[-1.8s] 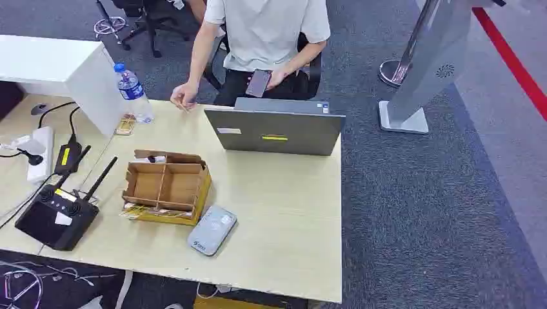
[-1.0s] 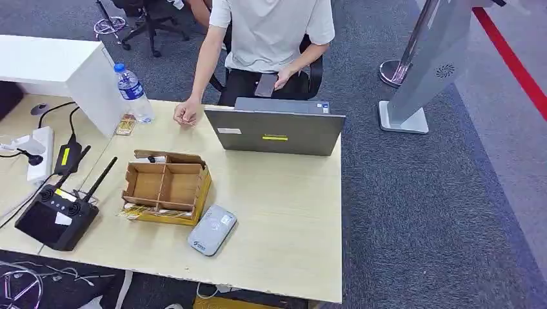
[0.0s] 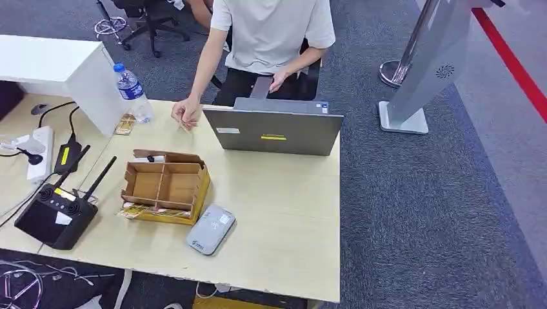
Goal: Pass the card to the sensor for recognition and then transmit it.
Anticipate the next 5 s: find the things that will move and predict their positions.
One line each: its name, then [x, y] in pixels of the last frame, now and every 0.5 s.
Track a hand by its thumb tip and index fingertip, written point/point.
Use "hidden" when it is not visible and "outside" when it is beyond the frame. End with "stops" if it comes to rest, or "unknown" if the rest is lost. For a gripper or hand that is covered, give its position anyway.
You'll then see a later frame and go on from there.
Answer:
gold printed card: [183, 125] [111, 87] [66, 65] [70, 75] [77, 84] hidden hidden [216, 142] [233, 179] [227, 203] hidden
human hand on the left: [185, 119]/[179, 122] [115, 83]/[112, 87] [70, 59]/[72, 66] [66, 65]/[74, 75] [74, 73]/[81, 84] [120, 97]/[125, 106] [155, 113]/[156, 118] [185, 125]/[181, 125] stops
five-fingered robot hand: outside outside outside [55, 90]/[39, 29] [78, 90]/[72, 55] [87, 86]/[87, 74] [142, 114]/[145, 104] [209, 149]/[216, 137] [231, 183]/[238, 175] [227, 206]/[232, 198] [219, 220]/[222, 213]

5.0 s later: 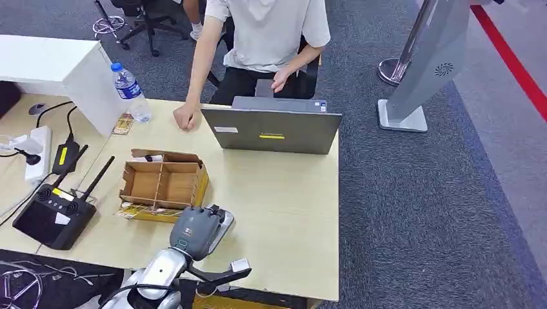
gold printed card: hidden hidden [203, 185] [152, 125] [97, 54] [150, 95] [167, 106] [184, 118] [197, 126] stops
human hand on the left: [185, 127]/[180, 125] [185, 128]/[181, 125] [185, 129]/[181, 126] [139, 95]/[139, 107] [88, 57]/[93, 86] [138, 91]/[134, 105] [160, 103]/[153, 115] [181, 116]/[172, 125] [198, 125]/[186, 131] stops
five-fingered robot hand: [219, 220]/[222, 213] [212, 207]/[214, 199] [205, 195]/[207, 185] [148, 130]/[147, 119] [78, 53]/[70, 32] [100, 76]/[70, 14] [136, 128]/[119, 71] [171, 180]/[168, 128] [195, 224]/[200, 174] [174, 234]/[168, 183] [168, 230]/[158, 181]

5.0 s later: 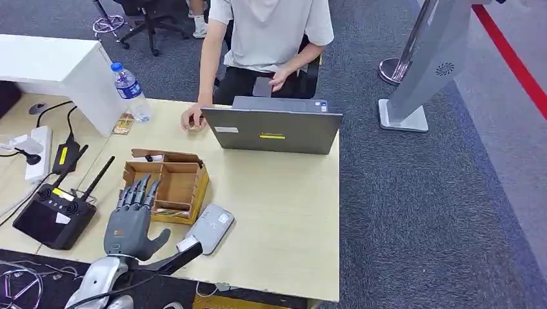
five-fingered robot hand: [168, 230]/[158, 181] [165, 225]/[155, 177] [162, 219]/[155, 177] [162, 211]/[163, 195] [161, 205]/[164, 200] [150, 190]/[152, 181] [154, 201]/[151, 164] [160, 219]/[156, 166] [158, 225]/[157, 178] [158, 219]/[158, 195] [158, 213]/[159, 208]

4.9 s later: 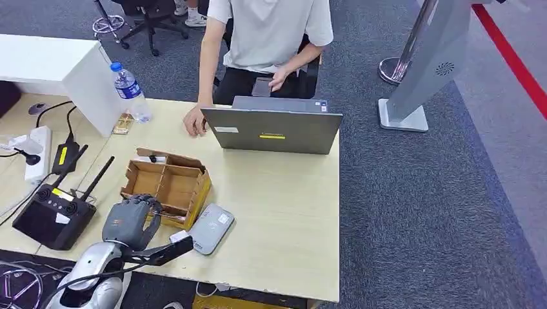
human hand on the left: [201, 131]/[193, 135] [197, 130]/[189, 134] [193, 129]/[185, 132] [178, 123]/[176, 138] [179, 143]/[166, 154] [178, 151]/[163, 159] stops
five-fingered robot hand: [158, 214]/[159, 208] [155, 210]/[158, 207] [152, 206]/[156, 205] [159, 218]/[155, 182] [163, 221]/[152, 172] [165, 219]/[153, 170] [165, 225]/[156, 175] [167, 221]/[159, 172] [172, 210]/[162, 161] [175, 207]/[164, 160] [185, 210]/[176, 163]

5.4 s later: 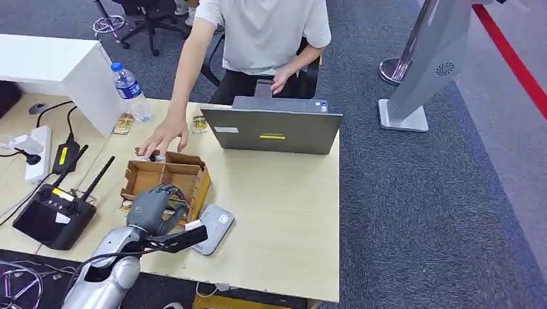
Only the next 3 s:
gold printed card: [172, 200] [173, 201] [170, 198] [166, 192] [164, 189] [126, 127] [82, 65]
human hand on the left: [179, 149]/[161, 156] [177, 151]/[157, 157] [177, 153]/[157, 162] [176, 153]/[152, 159] [176, 153]/[153, 164] [160, 151]/[150, 167] [98, 90]/[101, 109]
five-fingered robot hand: [184, 207]/[182, 196] [180, 206]/[180, 197] [175, 203]/[176, 194] [169, 195]/[170, 188] [165, 192]/[166, 185] [125, 131]/[126, 124] [76, 69]/[76, 61]

